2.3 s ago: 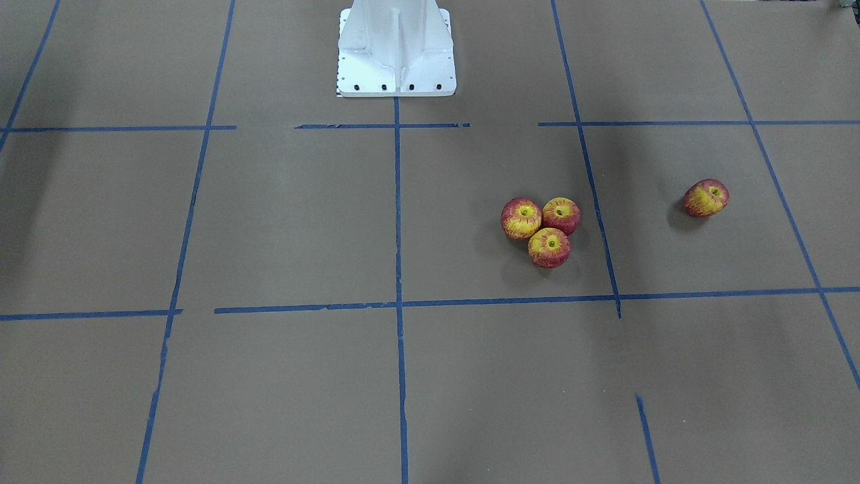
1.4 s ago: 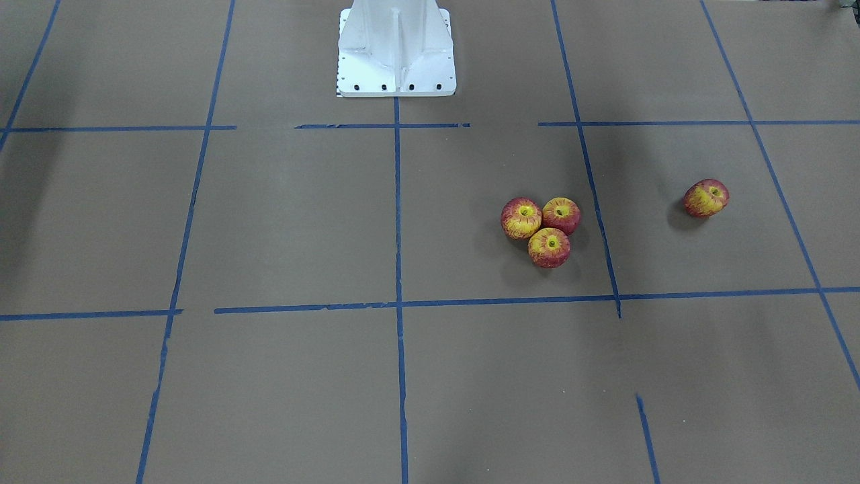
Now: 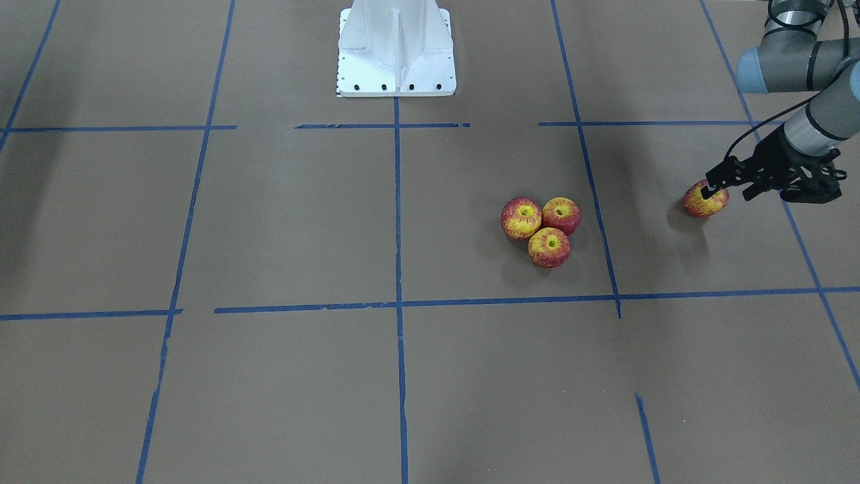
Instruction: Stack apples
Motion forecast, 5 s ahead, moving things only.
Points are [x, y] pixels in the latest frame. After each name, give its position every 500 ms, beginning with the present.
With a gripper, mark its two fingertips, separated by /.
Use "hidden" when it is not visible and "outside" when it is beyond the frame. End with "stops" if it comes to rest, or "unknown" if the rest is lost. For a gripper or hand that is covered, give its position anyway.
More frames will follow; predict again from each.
red-yellow apple: [705, 198] [705, 198] [705, 198] [664, 199] [624, 201] [594, 202] [578, 204] [561, 205] [555, 207] stops
robot's left gripper: [738, 198]/[698, 197] [730, 199]/[690, 199] [725, 200]/[686, 199] [709, 198]/[679, 196] [651, 201]/[617, 200] [591, 208]/[556, 209] [573, 212]/[538, 213] stops

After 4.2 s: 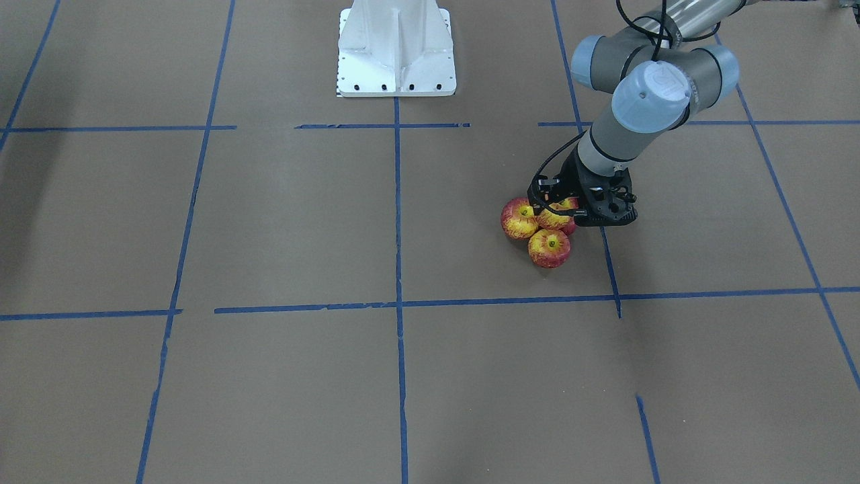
robot's left gripper: [568, 214]/[534, 215] [567, 215]/[533, 216] [567, 215]/[532, 216] [572, 214]/[530, 215] [578, 211]/[532, 212] [644, 213]/[593, 214] [813, 215]/[755, 209] outside outside outside outside

